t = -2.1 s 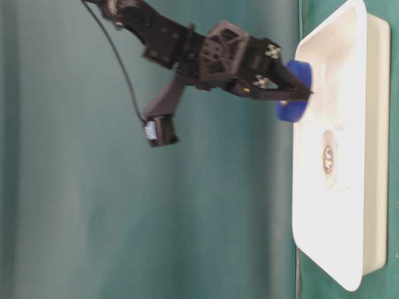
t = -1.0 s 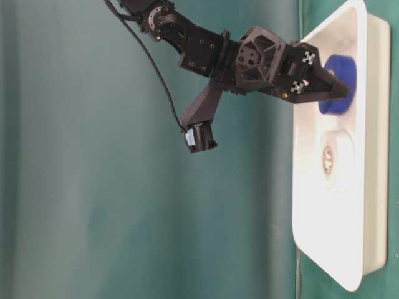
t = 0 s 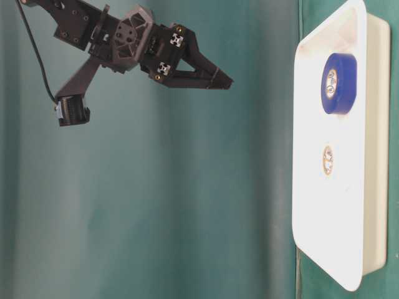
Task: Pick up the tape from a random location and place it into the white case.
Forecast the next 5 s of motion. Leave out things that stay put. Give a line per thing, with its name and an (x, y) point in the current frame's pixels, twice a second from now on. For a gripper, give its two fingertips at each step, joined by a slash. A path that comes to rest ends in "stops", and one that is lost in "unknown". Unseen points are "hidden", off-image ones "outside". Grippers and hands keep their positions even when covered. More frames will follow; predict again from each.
robot's right gripper: (225, 94)/(211, 79) (228, 110)/(213, 102) (213, 89)/(200, 90) outside outside outside stops

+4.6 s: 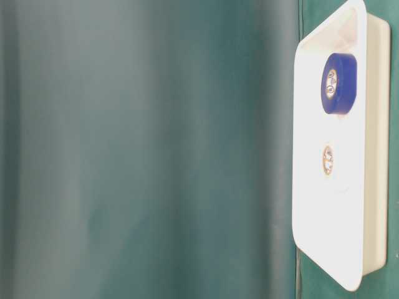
robot's left gripper: outside (215, 283)/outside (203, 90)/(229, 152) (215, 53)/(251, 87) (318, 69)/outside (314, 42)/outside (314, 32)/outside (312, 32)/outside (370, 19)/outside outside outside

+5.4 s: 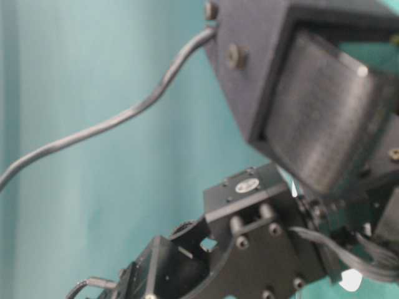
teal tape roll: hidden hidden hidden hidden (398, 174) (290, 191) (266, 197) (267, 197) (267, 197) (260, 185) (223, 133)
robot's left gripper: outside outside outside outside (384, 104)/outside (203, 118)/(215, 147) (201, 124)/(213, 154) (201, 124)/(213, 154) (201, 124)/(213, 153) (201, 120)/(212, 147) (183, 102)/(189, 114)

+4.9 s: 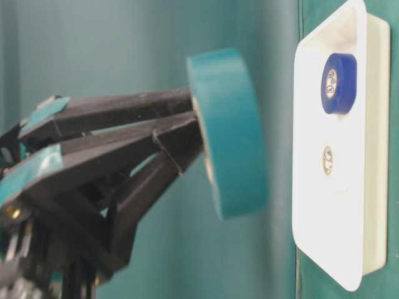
teal tape roll: (228, 134) (203, 130) (195, 140) (202, 167) (210, 194) (220, 217) (245, 215) (269, 214) (295, 213) (325, 220) (344, 225)
robot's left gripper: (187, 100)/(194, 115) (179, 114)/(183, 119) (177, 135)/(180, 136) (190, 155)/(193, 157) (202, 208)/(205, 209) (201, 212)/(204, 213) (201, 212)/(204, 213) (205, 213)/(208, 213) (278, 208)/(283, 209) (314, 220)/(320, 220) (326, 221)/(332, 221)

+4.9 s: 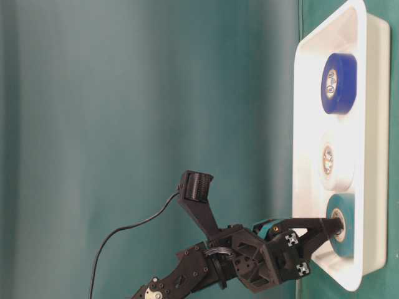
teal tape roll: (344, 225) (344, 224) (348, 217) stops
robot's left gripper: (326, 221)/(332, 221) (321, 219)/(333, 219) (303, 215)/(331, 215) (241, 214)/(261, 211) (253, 208)/(275, 209) (257, 212)/(279, 221) (215, 260)/(227, 279) outside outside outside outside

